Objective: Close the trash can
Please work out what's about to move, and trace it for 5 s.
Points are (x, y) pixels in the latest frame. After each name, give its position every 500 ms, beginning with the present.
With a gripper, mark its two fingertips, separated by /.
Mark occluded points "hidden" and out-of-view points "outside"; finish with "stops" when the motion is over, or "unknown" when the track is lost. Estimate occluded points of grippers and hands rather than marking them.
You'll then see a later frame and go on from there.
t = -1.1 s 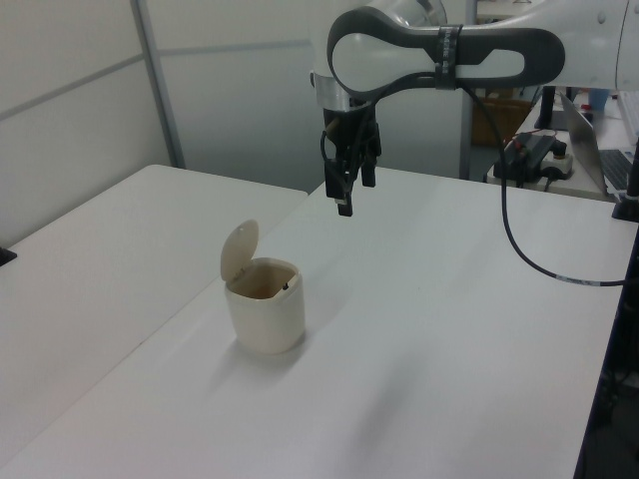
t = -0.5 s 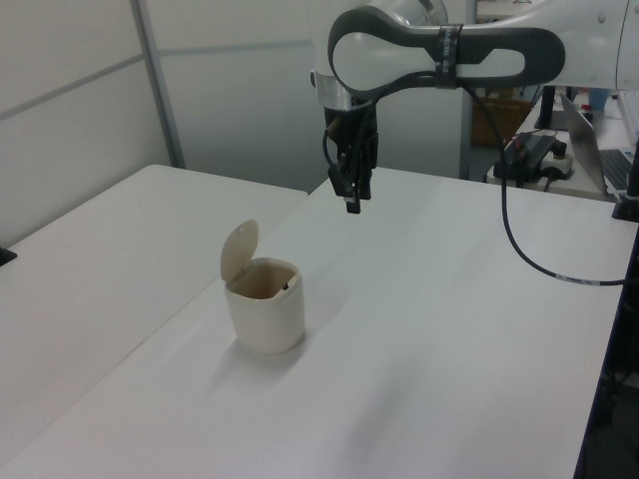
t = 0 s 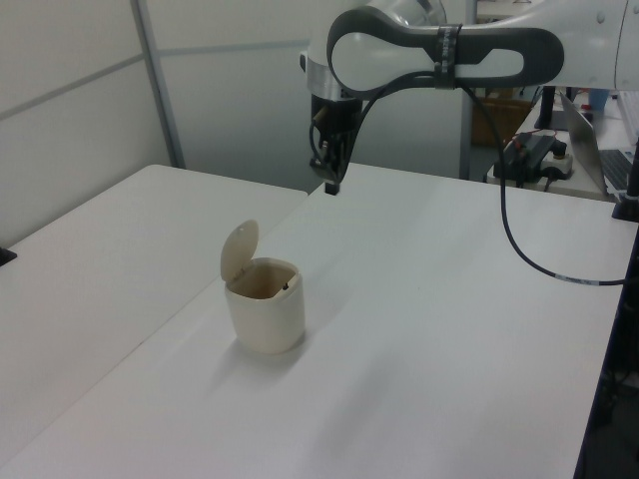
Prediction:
cream trash can lid: (239, 250) (239, 250) (236, 250) (234, 250) (235, 250) (235, 250) (242, 257) (256, 272) (262, 278) (267, 275) (267, 275)
gripper: (333, 192)/(333, 192) (258, 184)/(257, 184) (243, 219)/(243, 219) (243, 230)/(243, 230) (244, 194)/(243, 194) (228, 212)/(228, 212) (241, 239)/(241, 239) (269, 272)/(269, 273) (277, 277)/(277, 277) (342, 236)/(341, 237) (377, 210)/(372, 216)

